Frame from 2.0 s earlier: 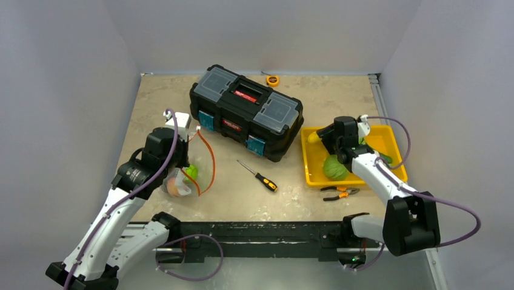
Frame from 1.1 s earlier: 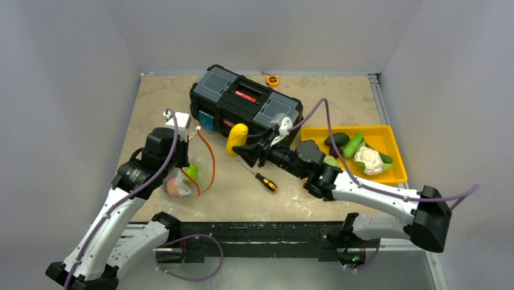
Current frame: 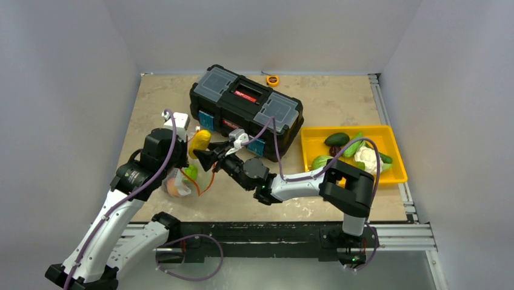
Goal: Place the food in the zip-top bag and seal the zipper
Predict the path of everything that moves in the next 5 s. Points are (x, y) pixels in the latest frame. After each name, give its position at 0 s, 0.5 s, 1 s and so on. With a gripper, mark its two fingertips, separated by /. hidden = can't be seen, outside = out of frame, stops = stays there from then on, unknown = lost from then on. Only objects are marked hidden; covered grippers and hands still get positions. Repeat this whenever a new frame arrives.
yellow corn cob: (199, 143) (204, 177) (202, 179) (204, 179) (203, 180) (201, 181) (190, 180) (180, 182) (186, 173) stops
small bright green fruit: (190, 172) (190, 172) (190, 172) (190, 172) (190, 172) hidden hidden hidden (182, 155) stops
orange-pink peach: (176, 187) (176, 187) (176, 187) (176, 187) (176, 187) hidden (204, 187) (196, 196) (193, 192) (181, 191) (182, 189)
robot's left gripper: (185, 150)/(186, 151) (185, 150)/(186, 151) (185, 150)/(186, 151) (185, 150)/(186, 151) (185, 152)/(185, 153) (186, 172)/(187, 172) (179, 169)/(180, 169) (176, 170)/(176, 170) (169, 161)/(169, 161) (170, 153)/(171, 153) (174, 153)/(175, 153)
robot's right gripper: (194, 150)/(204, 144) (188, 154)/(202, 146) (198, 156)/(212, 148) (214, 176)/(224, 171) (207, 167)/(208, 167) (204, 165)/(205, 164) (202, 161)/(203, 161) (201, 164)/(202, 163) (199, 164)/(204, 160) (214, 159)/(229, 146) (303, 129)/(325, 132)

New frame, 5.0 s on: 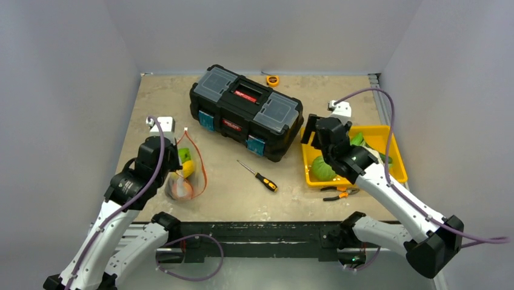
light green bitter gourd: (353, 145) hidden hidden hidden hidden hidden (279, 120) (226, 147) (203, 162) (196, 160) (194, 164)
robot's right gripper: (307, 130)/(329, 134) (336, 136)/(353, 146) (342, 144)/(352, 151) (344, 147)/(354, 155) (347, 148)/(353, 153) (351, 127)/(357, 132) (301, 126)/(307, 126) (227, 159)/(230, 156) (208, 171)/(213, 172) (200, 165)/(205, 168) (195, 163)/(200, 166)

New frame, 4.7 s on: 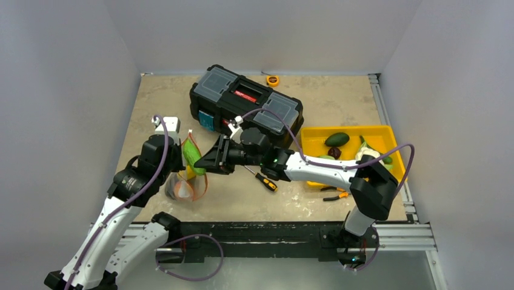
light green bitter gourd: (194, 157) (195, 168) (196, 178) stops
dark red fruit: (334, 152) (334, 152) (334, 152) (334, 152) hidden (334, 152) (334, 152) (339, 151) (338, 139) (287, 128) (233, 152)
robot's right gripper: (196, 165)/(201, 169) (192, 162)/(201, 166) (193, 164)/(205, 166) (208, 151)/(223, 144) (283, 118)/(305, 118) (349, 134)/(361, 145) (332, 147)/(343, 159) (336, 147)/(343, 155) (337, 133)/(345, 140) (288, 123)/(296, 121) (217, 168)/(225, 158)

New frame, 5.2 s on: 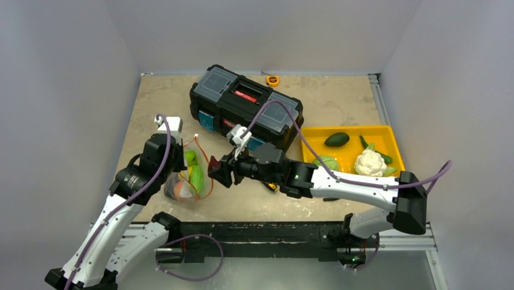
dark red fruit: (214, 165) (199, 163) (192, 163) stops
robot's right gripper: (210, 172)/(218, 163) (192, 160)/(202, 152) (190, 165)/(206, 153) (207, 153)/(224, 141) (261, 125)/(286, 120) (330, 109)/(353, 121) (337, 124)/(355, 141) (333, 131)/(350, 148) (332, 136)/(347, 152) (334, 134)/(347, 150) (339, 137)/(346, 146)

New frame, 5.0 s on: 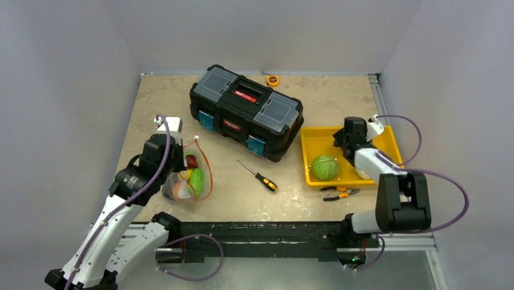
clear zip-top bag with orange zipper: (188, 172) (188, 172) (188, 172) (188, 172) (189, 173) (190, 173) (190, 173) (190, 173) (197, 177) (214, 186) (219, 189)
yellow corn cob: (186, 175) (186, 175) (186, 175) (186, 175) (186, 175) (186, 175) (186, 175) (186, 175) (197, 181) (223, 193) (230, 196)
light green bitter gourd: (196, 182) (196, 182) (196, 182) (196, 182) (196, 182) (196, 182) (197, 183) (197, 183) (202, 186) (214, 192) (220, 193)
dark red fruit: (191, 162) (191, 162) (191, 162) (191, 162) (191, 162) (191, 162) hidden hidden hidden (239, 182) (239, 181)
dark green avocado: (344, 139) (350, 127) (313, 113) (225, 138) (209, 153) (198, 163) (194, 167) (194, 167) (201, 169) (221, 176) (226, 178)
small bright green fruit: (189, 159) (189, 159) (189, 159) (189, 159) (189, 159) (189, 159) (189, 159) (189, 159) (203, 166) (236, 182) (245, 185)
orange-pink peach: (181, 190) (181, 190) (181, 190) (181, 190) (181, 190) (181, 190) (181, 190) (181, 190) (187, 195) (203, 209) (209, 213)
robot's left gripper: (181, 155)/(182, 155) (181, 155)/(182, 155) (181, 155)/(182, 155) (181, 155)/(182, 155) (181, 155)/(182, 155) (181, 155)/(182, 155) (181, 155)/(182, 155) (181, 155)/(182, 155) (184, 156)/(185, 156) (200, 160)/(209, 164) (197, 158)/(215, 169)
robot's right gripper: (340, 135)/(348, 144) (348, 124)/(355, 134) (309, 110)/(317, 115) (219, 146)/(227, 140) (198, 171)/(208, 164) (195, 169)/(209, 160) (197, 166)/(212, 156) (204, 166)/(215, 159) (209, 169)/(210, 168) (206, 169)/(206, 168) (210, 172)/(211, 171)

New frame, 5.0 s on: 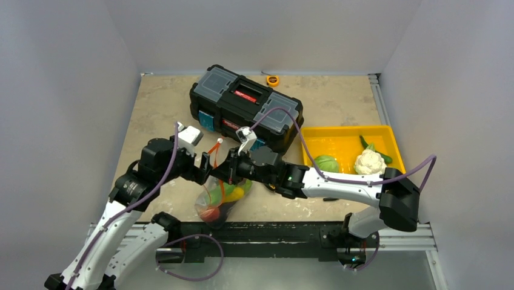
clear zip-top bag with orange zipper: (219, 189) (218, 190) (219, 187) (218, 185) (219, 182) (218, 182) (216, 186) (226, 192) (227, 195) stops
yellow corn cob: (230, 195) (229, 196) (228, 191) (227, 191) (230, 186) (226, 187) (223, 193) (231, 203) (233, 206) (238, 205) (239, 204)
light green bitter gourd: (220, 193) (218, 196) (220, 190) (219, 190) (223, 181) (220, 180) (216, 187) (226, 196) (227, 198) stops
dark red fruit: (239, 181) hidden hidden hidden hidden hidden (233, 175) (248, 188) (249, 190) (254, 191) (255, 190)
dark green avocado: (226, 178) (225, 181) (224, 178) (223, 178) hidden hidden (219, 177) (230, 185) (233, 187) (239, 187) (239, 187)
small bright green fruit: (245, 185) (239, 186) hidden hidden hidden hidden (232, 183) (248, 196) (248, 197) hidden hidden
orange-pink peach: (210, 213) (210, 217) (212, 214) (210, 212) (214, 207) (208, 207) (198, 211) (202, 214) (204, 215) (208, 214) (209, 214)
robot's left gripper: (196, 158)/(216, 170) (197, 159)/(216, 171) (187, 169)/(206, 173) (205, 171)/(223, 178) (209, 169)/(224, 175) (206, 168)/(207, 169) (212, 176)/(213, 177) (219, 184)/(219, 185) (221, 188)/(221, 189) (224, 161)/(236, 178) (241, 154)/(251, 167)
robot's right gripper: (211, 172)/(211, 171) (212, 174)/(213, 173) (218, 169)/(219, 169) (217, 166)/(218, 166) (214, 163)/(215, 163) (214, 162)/(230, 157) (245, 170)/(251, 150) (250, 181)/(246, 157) (246, 178)/(243, 165) (246, 173)/(246, 172) (247, 170)/(247, 169)

